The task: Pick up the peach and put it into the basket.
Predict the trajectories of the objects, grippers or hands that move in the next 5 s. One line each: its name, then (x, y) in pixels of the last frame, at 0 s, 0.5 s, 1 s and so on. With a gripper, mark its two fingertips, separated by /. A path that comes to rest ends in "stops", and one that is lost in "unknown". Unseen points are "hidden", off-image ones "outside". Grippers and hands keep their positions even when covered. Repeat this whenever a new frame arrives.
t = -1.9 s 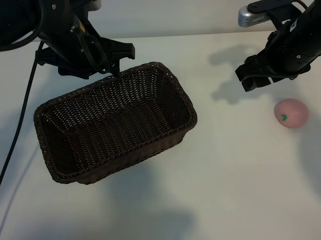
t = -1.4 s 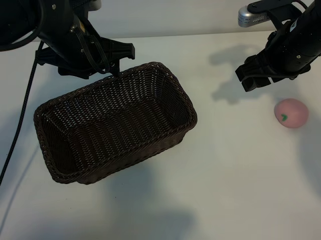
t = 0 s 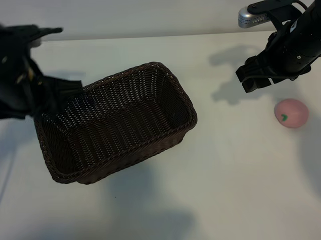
dark brown wicker basket: (114, 123) (114, 123) (114, 123) (115, 123) (115, 122) (118, 122) (121, 121) (124, 120) (128, 119) (134, 113) (138, 103)
left gripper: (60, 115)/(24, 119) (58, 129)/(24, 139) (61, 136)/(27, 148) (66, 139)/(34, 149) (65, 143)/(40, 151) (64, 144)/(44, 152) (64, 146)/(49, 152) (63, 147)/(52, 152) (66, 144)/(57, 149) (70, 137)/(59, 141) (72, 125)/(60, 128)

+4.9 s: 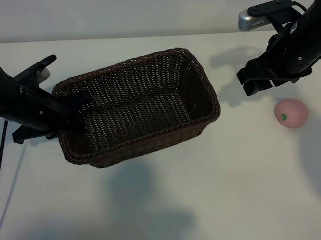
dark brown wicker basket: (137, 108) (140, 87) (152, 85) (160, 87) (168, 89) (170, 91) (171, 93) stops
left gripper: (72, 131)/(60, 135) (73, 103)/(59, 107) (88, 93)/(76, 95) (97, 93)/(86, 95) (106, 93)/(95, 95) (109, 95)/(98, 97) (111, 98)/(99, 100) (98, 92)/(81, 94) (72, 79)/(47, 81) (46, 67)/(13, 69) outside

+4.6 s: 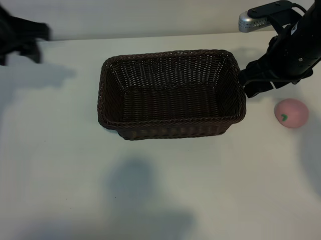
right gripper: (249, 97)/(261, 92) (249, 98)/(261, 92) (249, 98)/(262, 92) (249, 98)/(262, 92) (249, 98)/(262, 92) (249, 98)/(262, 92) (249, 98)/(262, 92) (249, 98)/(262, 92) (249, 98)/(262, 92) (253, 96)/(272, 90) (259, 94)/(285, 87)

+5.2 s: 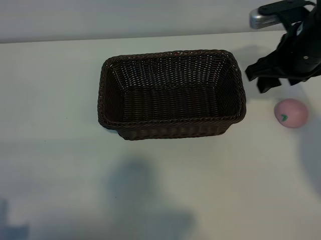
pink peach: (291, 113) (291, 113) (291, 113) (291, 113) (291, 113) (291, 113) (290, 114) (294, 109) (302, 71) (265, 58) (203, 77)
right gripper: (261, 92)/(292, 85) (276, 92)/(306, 87) (283, 96)/(312, 94) (281, 102)/(310, 100) (284, 101)/(312, 100) (285, 103)/(312, 102) (287, 112)/(306, 110) (294, 108)/(307, 104) (302, 71)/(316, 66) (265, 57)/(279, 51) (202, 74)/(216, 69)

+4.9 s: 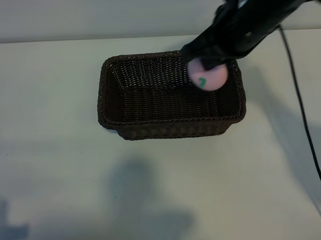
pink peach: (208, 73) (190, 90) (190, 99) stops
right gripper: (207, 70)/(221, 64) (189, 87)/(202, 83) (182, 96)/(204, 90) (176, 85)/(205, 77) (210, 53)/(239, 41) outside outside outside outside outside outside

